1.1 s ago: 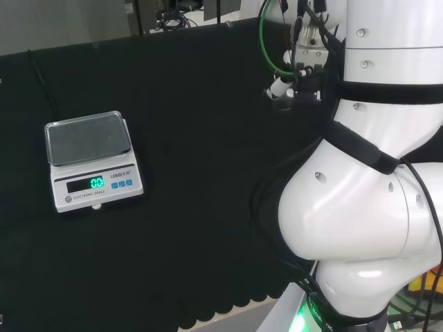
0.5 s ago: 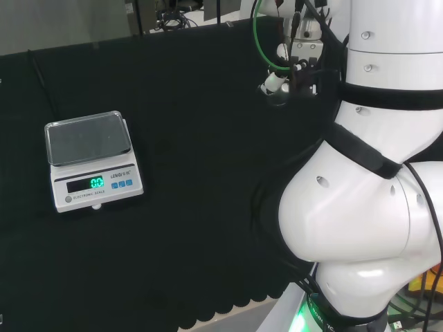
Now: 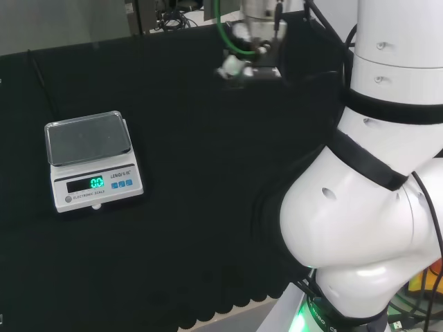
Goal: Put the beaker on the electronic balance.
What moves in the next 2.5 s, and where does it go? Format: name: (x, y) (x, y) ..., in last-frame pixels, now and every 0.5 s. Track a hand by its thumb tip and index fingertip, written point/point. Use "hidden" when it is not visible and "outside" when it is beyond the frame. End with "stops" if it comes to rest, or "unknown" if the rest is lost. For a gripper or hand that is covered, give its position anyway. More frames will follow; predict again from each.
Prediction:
clear glass beaker: (236, 73) (161, 90) (119, 108) (107, 116) (102, 122) (97, 127)
robot hand: (219, 74)/(249, 75) (145, 93)/(177, 89) (105, 115)/(137, 105) (92, 125)/(126, 112) (84, 131)/(120, 114) (77, 136)/(115, 115)

